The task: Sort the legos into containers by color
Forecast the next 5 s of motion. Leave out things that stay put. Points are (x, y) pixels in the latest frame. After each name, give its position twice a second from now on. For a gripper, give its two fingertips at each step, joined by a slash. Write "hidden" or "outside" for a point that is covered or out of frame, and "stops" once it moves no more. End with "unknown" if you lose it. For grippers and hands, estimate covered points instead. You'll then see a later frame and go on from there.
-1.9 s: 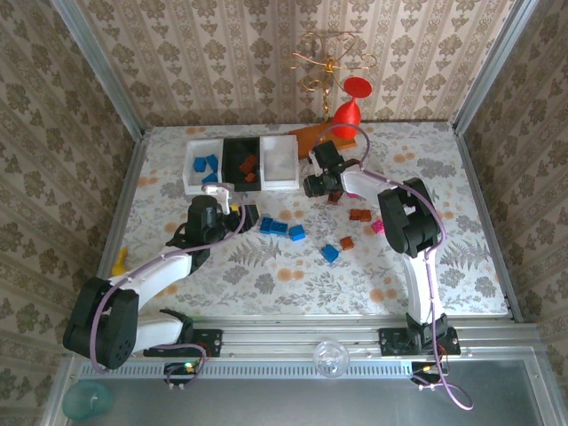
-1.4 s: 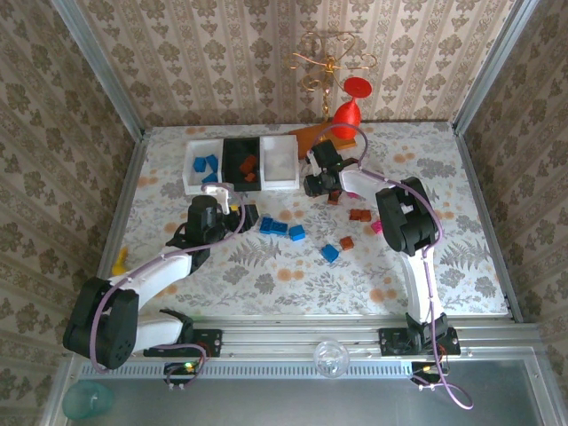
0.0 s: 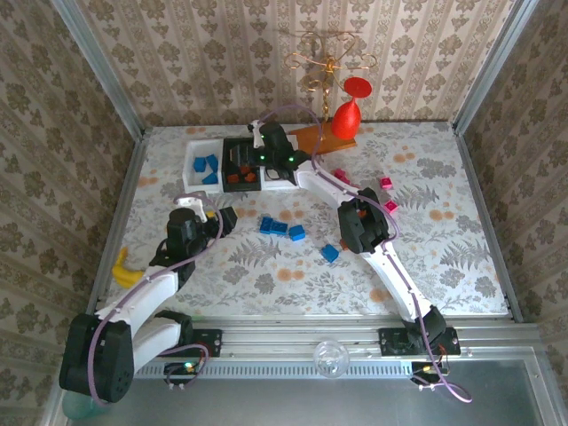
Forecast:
blue lego brick: (266, 225) (266, 225) (266, 225) (267, 225) (269, 225) (268, 225) hidden hidden hidden (204, 175) (204, 175)
robot's left gripper: (213, 212)/(231, 209) (234, 217)/(253, 217) (248, 233)/(268, 238) (257, 223)/(275, 227) (259, 222)/(274, 226) (259, 223)/(270, 226) (241, 221)/(250, 222) (199, 177)/(208, 175) (195, 166)/(210, 162) (208, 169)/(228, 166) (231, 206)/(250, 205)
robot's right gripper: (234, 153)/(246, 152) (276, 165)/(294, 162) (314, 206)/(338, 202) (316, 210)/(341, 205) (318, 210)/(342, 205) (317, 209)/(342, 204) (309, 212)/(333, 205) (291, 225)/(313, 213) (298, 224)/(322, 213) (320, 209)/(347, 204) (320, 197)/(341, 195)

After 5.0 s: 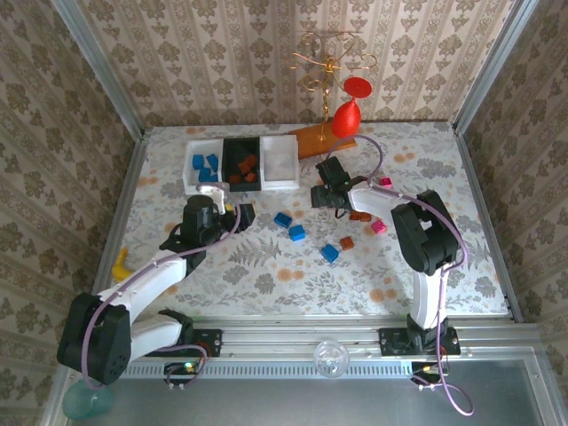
robot's left gripper: (231, 206)/(250, 205) (230, 205)/(250, 204) (225, 206)/(247, 205) (207, 206)/(228, 202) (206, 212)/(227, 208) (225, 216)/(246, 216) (262, 215)/(281, 224) (266, 214)/(286, 224) (264, 212)/(284, 222) (263, 212)/(284, 222) (255, 212)/(277, 220)
robot's right gripper: (320, 197)/(341, 195) (325, 200)/(340, 199) (322, 200)/(331, 200) (251, 165)/(259, 163) (234, 158)/(243, 156) (255, 161)/(272, 158) (337, 200)/(362, 200) (343, 207)/(363, 206) (343, 210)/(358, 210) (336, 215)/(351, 214) (333, 215)/(342, 214)

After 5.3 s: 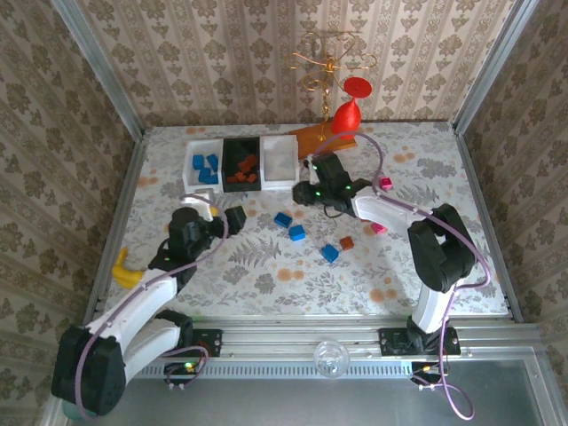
brown lego brick: (346, 243) (346, 243) (346, 243) (346, 243) (346, 243) (346, 243) hidden hidden (258, 179) (240, 161) (235, 158)
robot's left gripper: (218, 208)/(242, 207) (204, 211)/(226, 206) (208, 216)/(230, 212) (235, 222)/(255, 224) (275, 224)/(293, 235) (279, 226)/(297, 239) (278, 225)/(296, 238) (253, 211)/(276, 218) (216, 210)/(240, 208) (219, 217)/(243, 216) (220, 218)/(243, 217)
robot's right gripper: (296, 193)/(305, 192) (246, 161)/(254, 160) (231, 149)/(245, 147) (280, 174)/(301, 169) (340, 233)/(363, 231) (340, 240)/(358, 238) (345, 245)/(357, 243) (324, 218)/(333, 218) (259, 176)/(266, 175) (239, 156)/(246, 155) (234, 155)/(242, 153)

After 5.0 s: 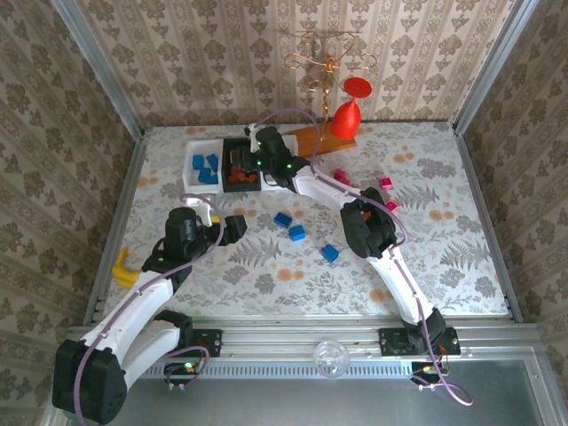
brown lego brick: (366, 216) hidden (366, 216) (366, 216) (366, 216) hidden hidden hidden (242, 162) hidden (237, 159)
robot's left gripper: (220, 218)/(243, 217) (219, 218)/(242, 217) (227, 219)/(249, 221) (248, 222)/(269, 228) (255, 221)/(277, 229) (263, 196)/(284, 205) (267, 200)/(287, 210) (227, 201)/(250, 203) (214, 214)/(237, 214) (216, 223)/(239, 223) (247, 225)/(267, 231)
robot's right gripper: (234, 155)/(242, 153) (228, 150)/(242, 146) (259, 164)/(278, 158) (326, 195)/(347, 192) (347, 203)/(369, 202) (358, 213)/(378, 214) (357, 217)/(366, 217) (301, 199)/(309, 198) (243, 159)/(250, 158) (242, 155)/(259, 152) (324, 186)/(346, 184)

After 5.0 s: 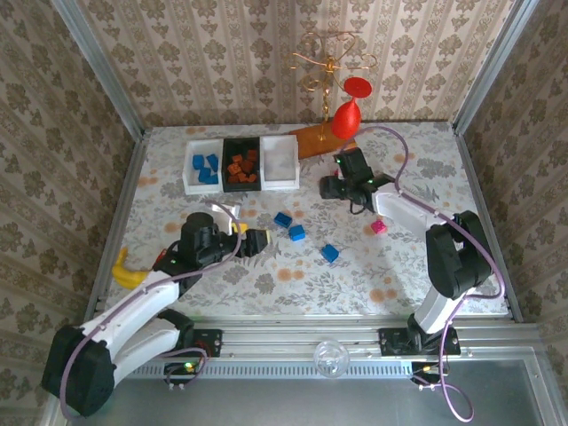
pink lego brick: hidden hidden hidden hidden hidden (275, 166) (278, 165) (283, 164) stops
robot's left gripper: (247, 225)/(267, 231) (254, 220)/(275, 227) (252, 219)/(273, 226) (250, 218)/(272, 225) (221, 206)/(245, 206) (224, 209)/(247, 210) (247, 216)/(268, 222) (281, 219)/(300, 230) (280, 218)/(299, 228) (276, 217)/(296, 227) (239, 210)/(262, 214)
robot's right gripper: (325, 186)/(347, 184) (343, 192)/(362, 194) (349, 191)/(362, 193) (354, 187)/(363, 189) (298, 179)/(307, 178) (270, 153)/(280, 152) (297, 170)/(318, 168) (332, 195)/(352, 195) (327, 187)/(342, 187) (326, 186)/(335, 187) (289, 160)/(298, 159)

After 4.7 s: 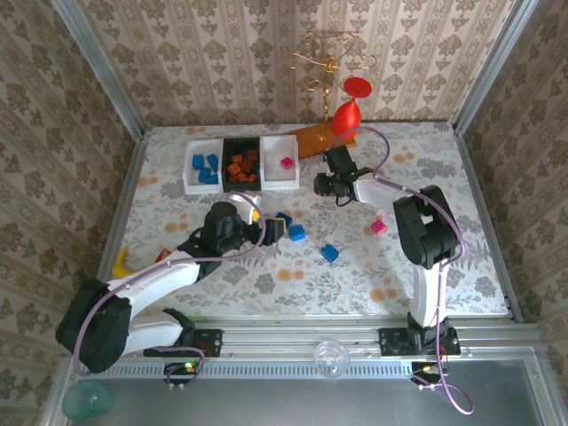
robot's left gripper: (262, 213)/(283, 221) (237, 210)/(260, 214) (238, 213)/(260, 217) (260, 220)/(280, 228) (274, 217)/(294, 227) (272, 213)/(292, 223) (270, 213)/(290, 223) (259, 211)/(280, 219) (237, 210)/(260, 214) (242, 218)/(266, 223) (259, 218)/(282, 227)
robot's right gripper: (319, 186)/(328, 186) (277, 148)/(285, 147) (270, 151)/(286, 150) (316, 167)/(339, 165) (342, 183)/(365, 185) (336, 177)/(354, 179) (341, 178)/(352, 179) (334, 180)/(343, 181) (273, 152)/(284, 151) (276, 155)/(296, 153) (335, 179)/(359, 178)

